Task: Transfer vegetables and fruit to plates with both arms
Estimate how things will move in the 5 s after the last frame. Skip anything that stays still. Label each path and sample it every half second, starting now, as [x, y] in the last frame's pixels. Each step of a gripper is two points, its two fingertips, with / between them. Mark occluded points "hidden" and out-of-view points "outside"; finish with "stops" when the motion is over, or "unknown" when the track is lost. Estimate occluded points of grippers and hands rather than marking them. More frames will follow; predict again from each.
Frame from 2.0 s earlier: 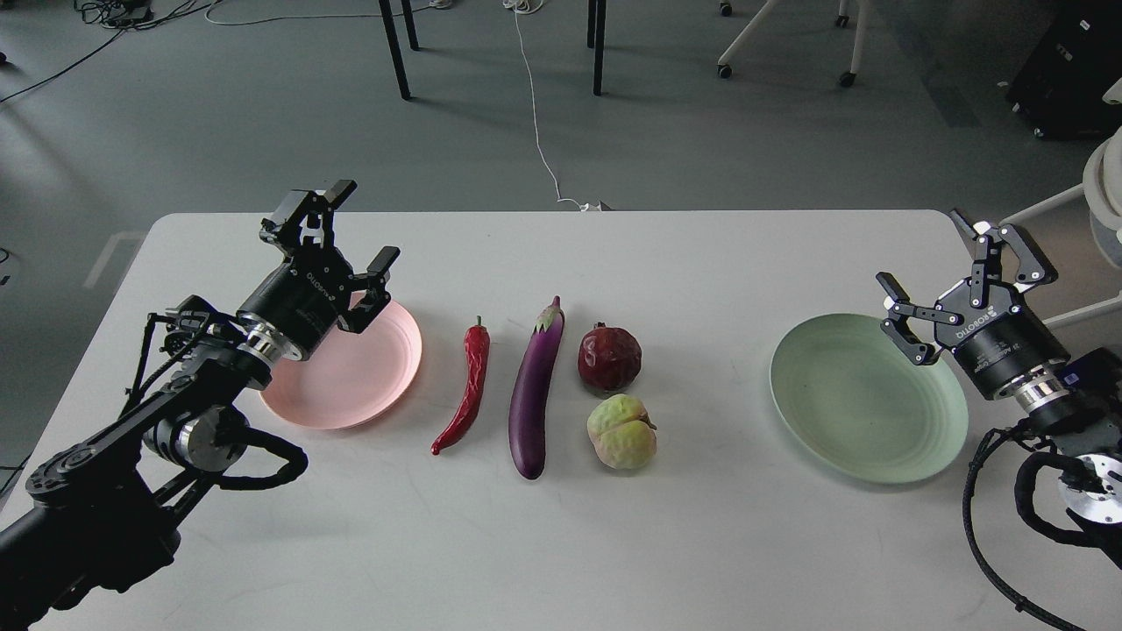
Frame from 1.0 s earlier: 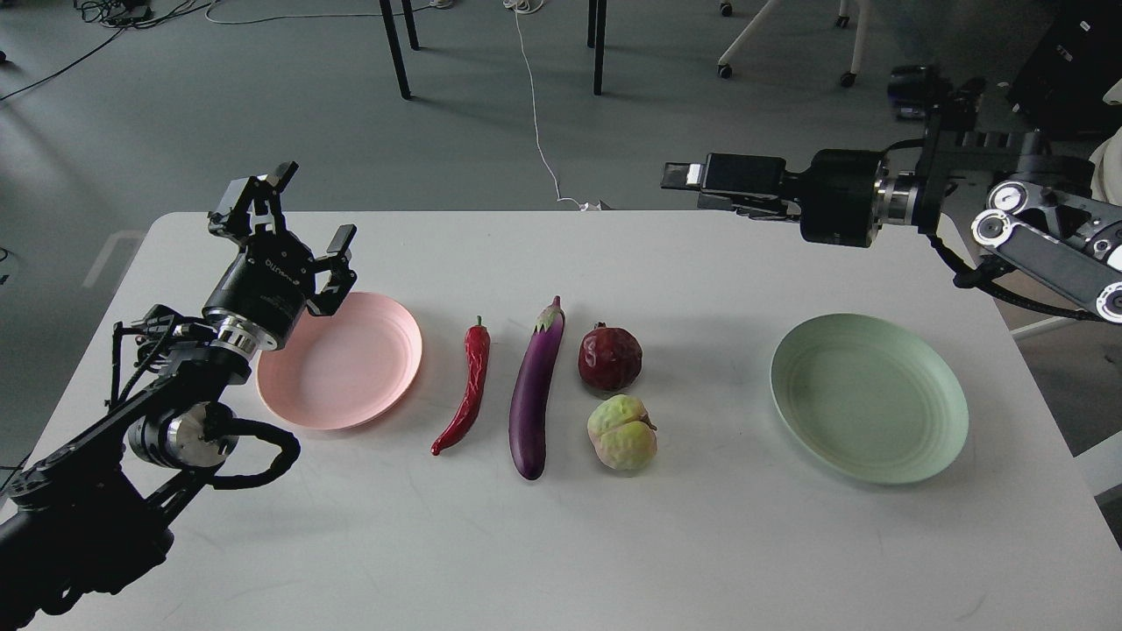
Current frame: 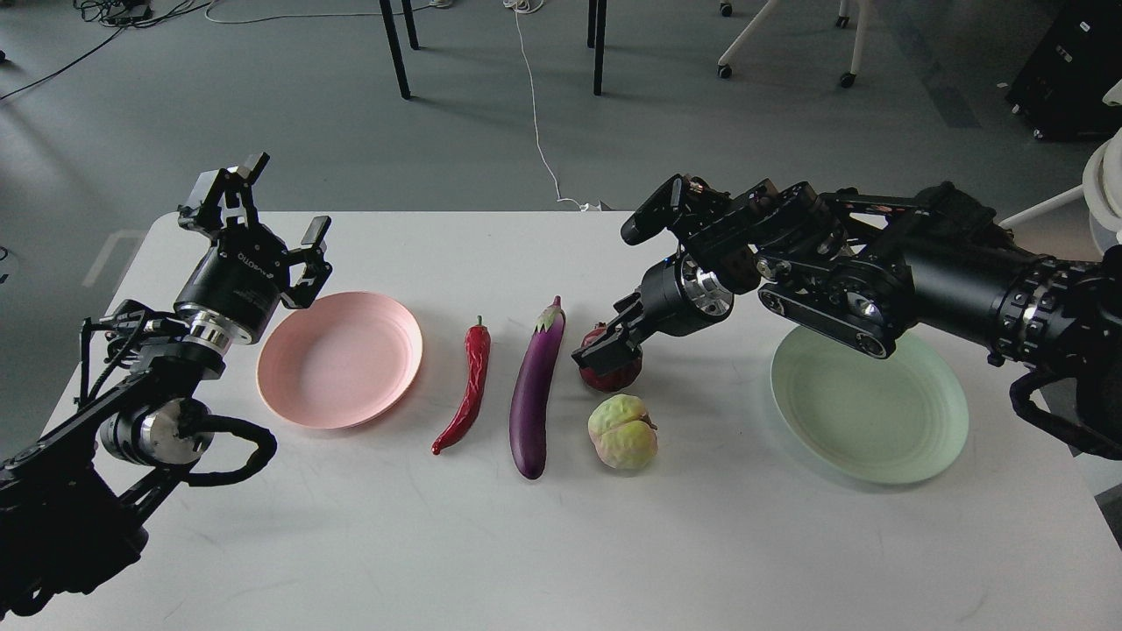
dark red pomegranate: [608, 358] [608, 358] [608, 356] [626, 325] [806, 320] [885, 344] [880, 356] [885, 356] [885, 356] hidden hidden
pale green guava: [622, 431] [622, 431] [622, 431] [622, 431] [622, 431] [622, 431] [622, 431] [622, 431] [622, 431] [621, 432] [675, 416]
robot's left gripper: [266, 159]/[328, 217] [265, 162]/[326, 219] [265, 161]/[327, 218] [264, 162]/[325, 219] [258, 160]/[320, 218] [262, 161]/[323, 218] [257, 156]/[319, 215] [241, 170]/[302, 228] [226, 177]/[288, 234] stops
robot's right gripper: [579, 362]/[618, 317] [590, 373]/[628, 328] [604, 379]/[629, 350] [622, 345]/[641, 324] [801, 319]/[823, 299] [877, 373]/[919, 341] [826, 335]/[870, 292] [646, 409]/[671, 349] [594, 445]/[616, 384] [605, 453]/[628, 399] [601, 425]/[612, 400]

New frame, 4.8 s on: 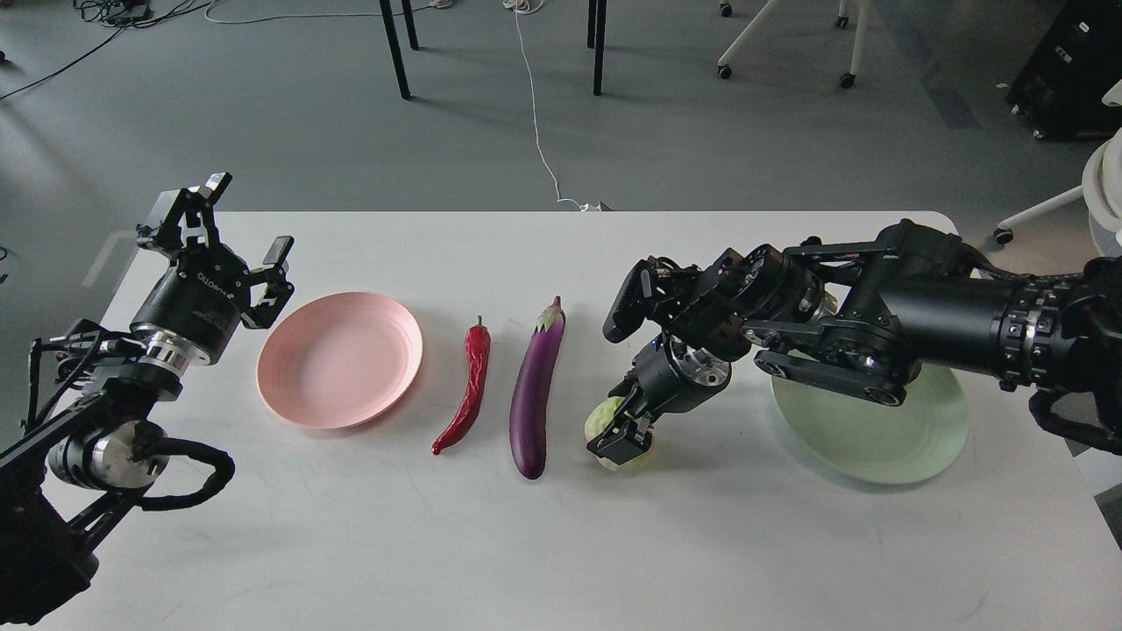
pale green guava: [619, 433] [772, 386] [866, 391] [878, 417] stops
robot's left gripper: [228, 179]/[291, 236] [228, 178]/[290, 236] [234, 180]/[296, 237] [231, 178]/[293, 235] [257, 123]/[312, 188] [465, 110]/[467, 172] [636, 327]/[589, 309] [598, 337]/[553, 303] [566, 359]/[522, 326] [557, 377]/[532, 358] [553, 372]/[545, 367]
robot's right gripper: [599, 443]/[609, 418] [687, 343]/[701, 318] [845, 414]/[863, 389] [842, 396]/[881, 349] [832, 224]/[852, 267] [938, 77]/[879, 149] [996, 132]/[933, 196] [1050, 121]/[981, 186] stops

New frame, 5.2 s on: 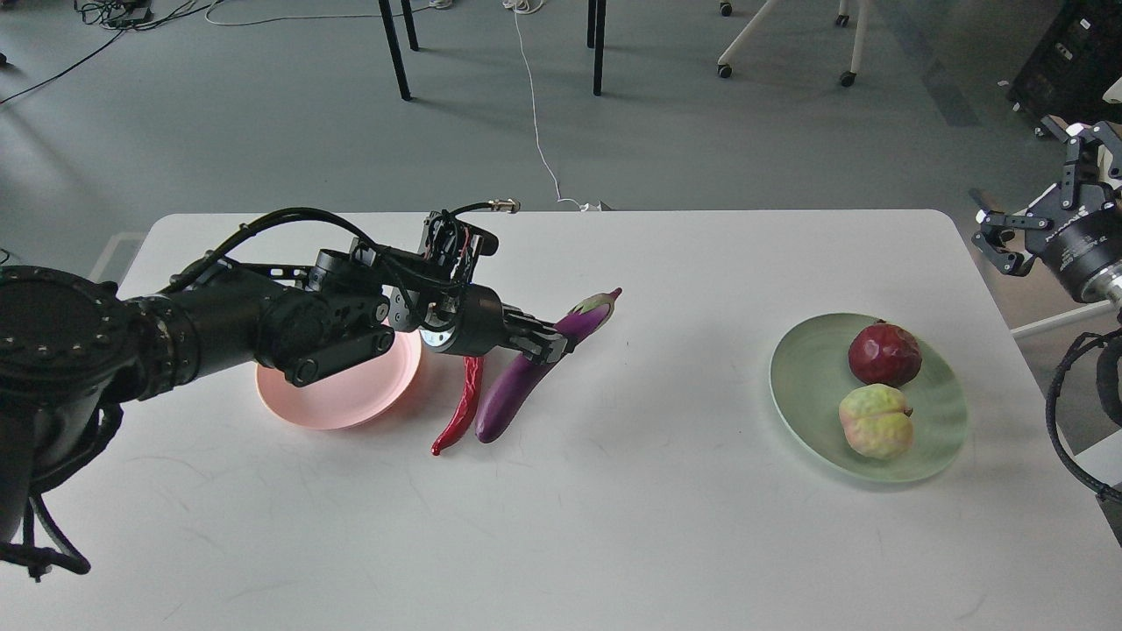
long purple eggplant: [542, 363] [399, 333] [288, 354] [298, 368] stops
red chili pepper: [468, 386] [468, 386] [468, 386] [468, 386] [468, 386] [468, 386] [468, 386] [468, 386] [469, 386] [475, 386] [485, 370]
robot's left gripper: [565, 354]/[556, 350] [423, 312]/[412, 310] [317, 340]/[300, 338] [327, 326]/[277, 323] [421, 323]/[377, 314] [502, 353]/[458, 337] [508, 364]/[463, 342] [495, 380]/[451, 351] [495, 396]/[452, 368] [494, 398]/[476, 387] [489, 388]/[481, 383]
robot's right gripper: [1048, 121]/[978, 186] [1038, 126]/[970, 191] [1030, 129]/[963, 194] [1031, 128]/[964, 193] [1032, 133]/[965, 198] [1029, 151]/[964, 215] [1050, 160]/[984, 223] [1051, 164]/[985, 227] [1053, 168]/[987, 230] stops

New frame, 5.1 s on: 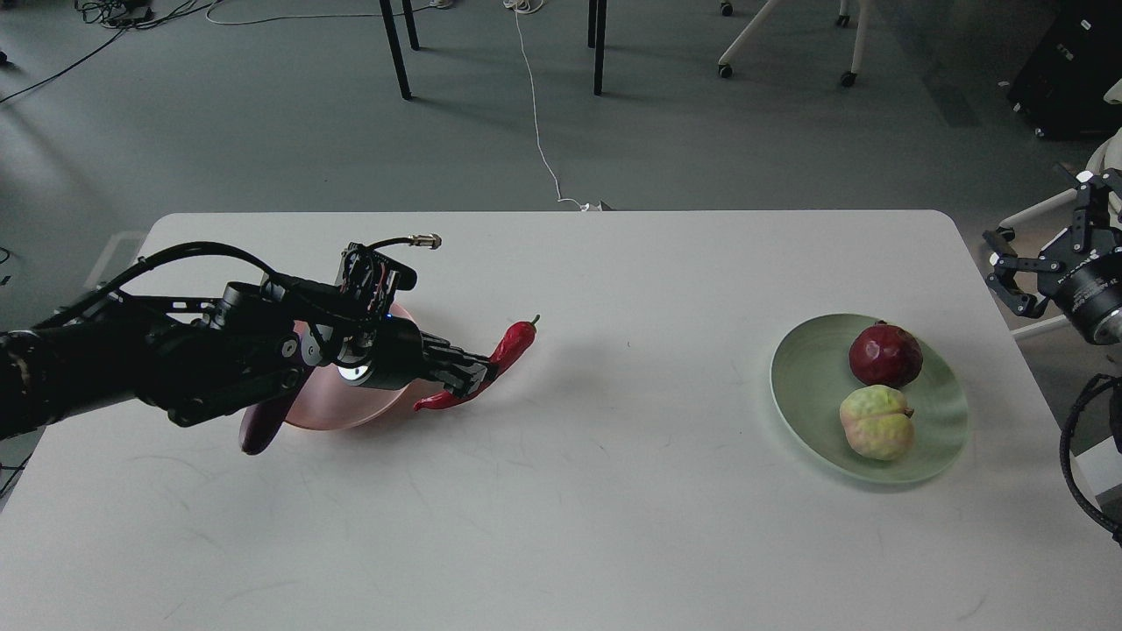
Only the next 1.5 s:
red chili pepper: [486, 368] [390, 337] [369, 351] [370, 365]
robot's left gripper: [490, 383]/[481, 378] [408, 323]/[399, 321] [383, 340]/[341, 341] [426, 194]/[395, 226]
robot's right gripper: [1059, 168]/[992, 230] [1047, 174]/[982, 235] [1033, 177]/[968, 238] [1030, 146]/[963, 209]

